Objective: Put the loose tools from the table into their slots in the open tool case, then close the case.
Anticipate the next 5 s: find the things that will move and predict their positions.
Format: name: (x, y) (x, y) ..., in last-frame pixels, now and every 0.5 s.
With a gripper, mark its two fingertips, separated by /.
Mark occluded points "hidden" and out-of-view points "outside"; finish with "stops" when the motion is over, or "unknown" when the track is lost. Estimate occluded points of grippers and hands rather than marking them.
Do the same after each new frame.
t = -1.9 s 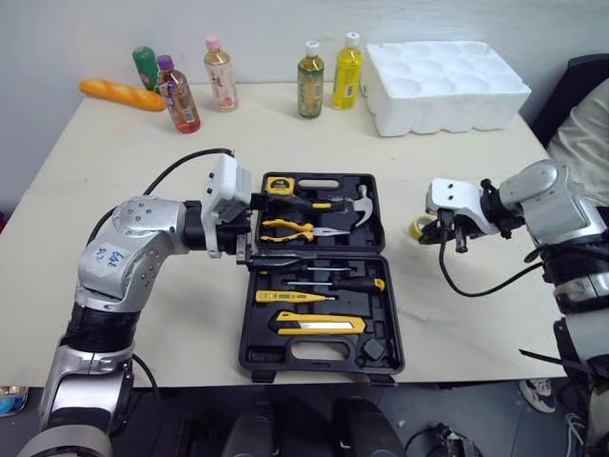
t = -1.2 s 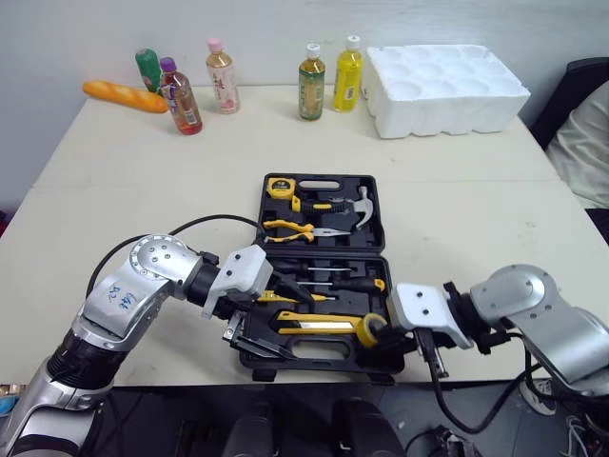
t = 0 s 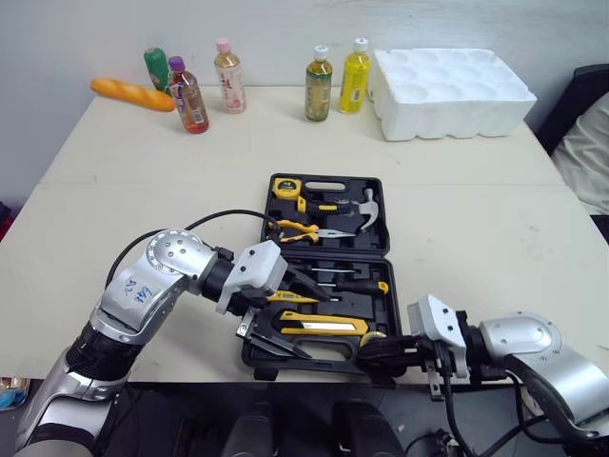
yellow tape roll: (377, 348) (377, 350) (376, 351) (378, 352) (378, 354) (381, 358) (382, 358) (383, 358) (383, 357) (390, 344) (389, 324)
black plastic tool case: (324, 278) (324, 278) (324, 278) (324, 278) (325, 282) (327, 284) (327, 284) (327, 283) (327, 283) (333, 269) (335, 247)
left gripper: (329, 299)/(312, 358) (328, 296)/(311, 354) (301, 279)/(289, 325) (232, 248)/(233, 252) (263, 254)/(262, 260) (269, 248)/(268, 255) (271, 237)/(270, 243) (273, 226)/(272, 231) (282, 228)/(280, 234) (280, 223)/(278, 228) (276, 211)/(275, 217)
right gripper: (357, 351)/(356, 360) (365, 350)/(365, 358) (374, 330)/(373, 336) (405, 252)/(404, 256) (388, 261)/(388, 266) (387, 256)/(388, 261) (385, 244)/(385, 250) (382, 232)/(383, 238) (381, 234)/(382, 240) (390, 227)/(391, 233) (391, 215)/(392, 222)

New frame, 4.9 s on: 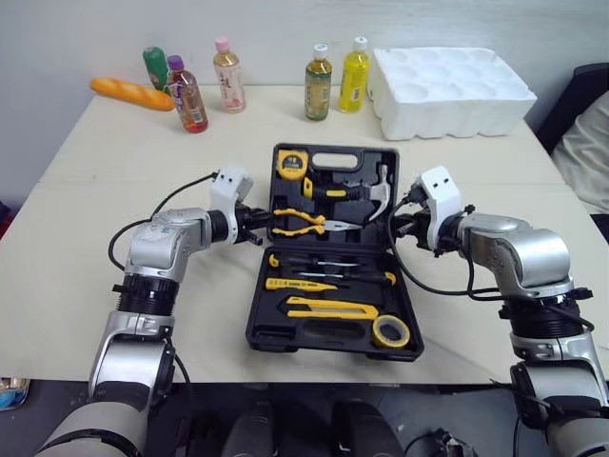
yellow tape roll: (391, 331) (383, 295) hidden hidden hidden hidden hidden hidden hidden hidden hidden
black plastic tool case: (335, 255) (336, 215) (328, 272) (328, 274) (332, 275) (347, 273) (361, 273) (372, 275) (368, 273) (365, 273) (363, 274)
left gripper: (278, 214)/(276, 221) (270, 196)/(270, 202) (188, 236)/(214, 262) (165, 257)/(180, 277) (230, 227)/(230, 231) (262, 237)/(261, 242) (294, 239)/(294, 244) (329, 209)/(329, 214) (421, 245)/(417, 248) (423, 248)/(420, 251) (405, 258)/(401, 262)
right gripper: (390, 221)/(391, 228) (397, 192)/(395, 198) (442, 252)/(424, 293) (481, 325)/(474, 357) (419, 342)/(419, 351) (413, 317)/(413, 324) (416, 292)/(416, 298) (455, 272)/(455, 276) (448, 266)/(448, 270) (442, 265)/(442, 269) (438, 286)/(437, 290)

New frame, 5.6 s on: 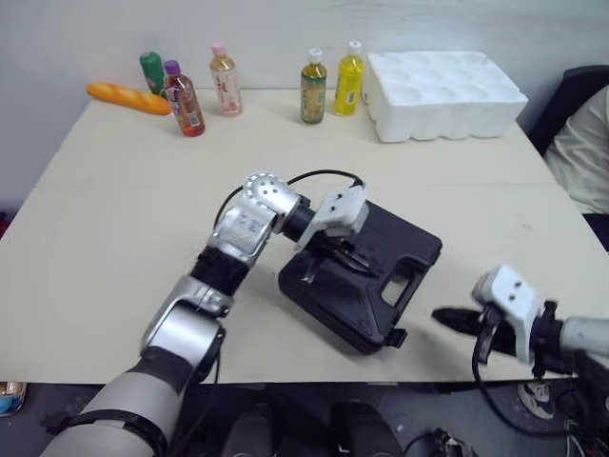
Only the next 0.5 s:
left gripper: (383, 270)/(380, 275) (374, 308)/(369, 312)
right gripper: (433, 311)/(432, 315) (400, 334)/(399, 339)

